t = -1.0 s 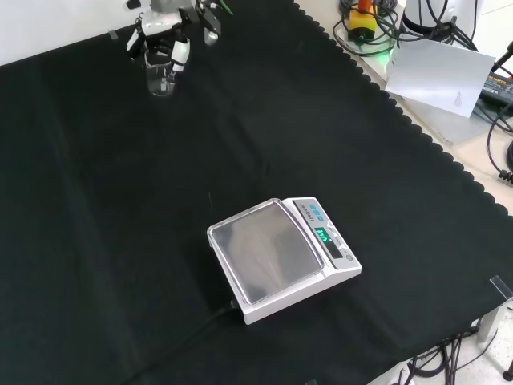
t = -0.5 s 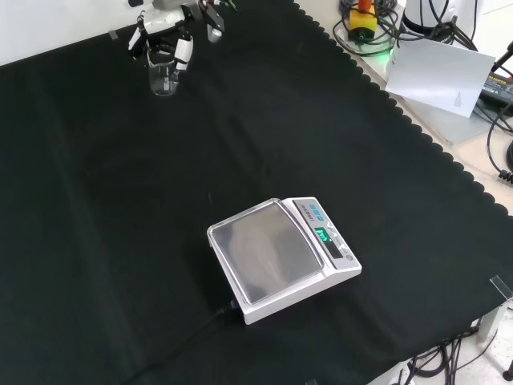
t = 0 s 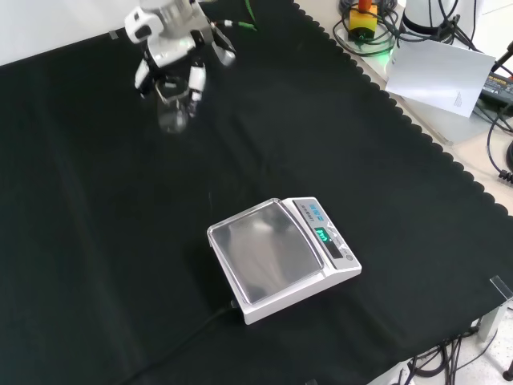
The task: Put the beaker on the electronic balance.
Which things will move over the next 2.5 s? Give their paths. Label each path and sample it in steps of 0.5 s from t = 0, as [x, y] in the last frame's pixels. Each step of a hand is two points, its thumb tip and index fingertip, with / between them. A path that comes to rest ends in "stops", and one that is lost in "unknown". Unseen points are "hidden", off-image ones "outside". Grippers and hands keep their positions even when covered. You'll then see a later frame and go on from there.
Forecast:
clear glass beaker: [172, 106] [218, 154] [264, 203] [264, 209] [264, 216] [265, 221]
white robot hand: [192, 112]/[147, 95] [242, 156]/[196, 152] [293, 201]/[244, 210] [291, 206]/[240, 222] [290, 211]/[236, 234] [289, 215]/[233, 244]

